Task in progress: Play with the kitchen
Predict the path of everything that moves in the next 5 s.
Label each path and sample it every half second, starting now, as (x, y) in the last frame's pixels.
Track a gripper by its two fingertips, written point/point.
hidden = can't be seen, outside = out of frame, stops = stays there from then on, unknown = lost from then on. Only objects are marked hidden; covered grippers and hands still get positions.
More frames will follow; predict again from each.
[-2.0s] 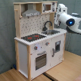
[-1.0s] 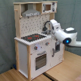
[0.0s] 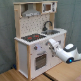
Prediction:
gripper: (48, 41)/(49, 47) (50, 45)/(51, 50) (52, 46)/(53, 52) (55, 46)/(56, 53) (57, 44)/(58, 51) (56, 41)/(56, 48) (54, 41)/(54, 48) (52, 43)/(53, 49) (50, 43)/(51, 49) (49, 42)/(50, 48) (47, 41)/(49, 46)

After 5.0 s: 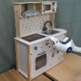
gripper: (47, 41)/(49, 46) (47, 43)/(48, 46) (48, 43)/(48, 43) (48, 43)/(48, 43) (48, 43)/(48, 43) stops

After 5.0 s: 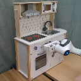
gripper: (47, 43)/(47, 43) (45, 44)/(50, 42) (45, 43)/(50, 42) (45, 43)/(50, 43) (46, 45)/(50, 45) (48, 46)/(53, 46) (50, 48)/(54, 48) (50, 47)/(54, 48) (51, 46)/(54, 49) (51, 46)/(54, 50) (52, 47)/(53, 51)

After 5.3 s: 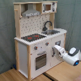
gripper: (52, 48)/(53, 53) (53, 49)/(53, 54) (53, 50)/(53, 55) (53, 50)/(52, 56) (51, 49)/(50, 55) (49, 49)/(48, 55) (47, 48)/(47, 55) (46, 49)/(46, 55) (46, 52)/(46, 52) (46, 51)/(46, 54) (44, 49)/(45, 55)

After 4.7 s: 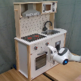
white oven door with window: (41, 62) (41, 62) (42, 63) (43, 63) (43, 64) (44, 65) (44, 65) (45, 65) stops
gripper: (46, 49)/(46, 55) (44, 50)/(45, 53) (46, 52)/(46, 52) (47, 53)/(47, 53) (48, 54)/(48, 54) (48, 54)/(48, 54) (49, 55)/(49, 55) (49, 55)/(49, 55) (49, 56)/(49, 56) (50, 55)/(49, 58) (51, 51)/(50, 58)

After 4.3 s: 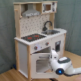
gripper: (50, 56)/(50, 56) (51, 52)/(50, 59) (51, 50)/(50, 57) (51, 46)/(50, 53) (52, 42)/(52, 49) (54, 38)/(54, 45) (56, 35)/(57, 42) (58, 33)/(61, 40) (60, 33)/(63, 40) (61, 33)/(65, 40) (62, 34)/(67, 40)

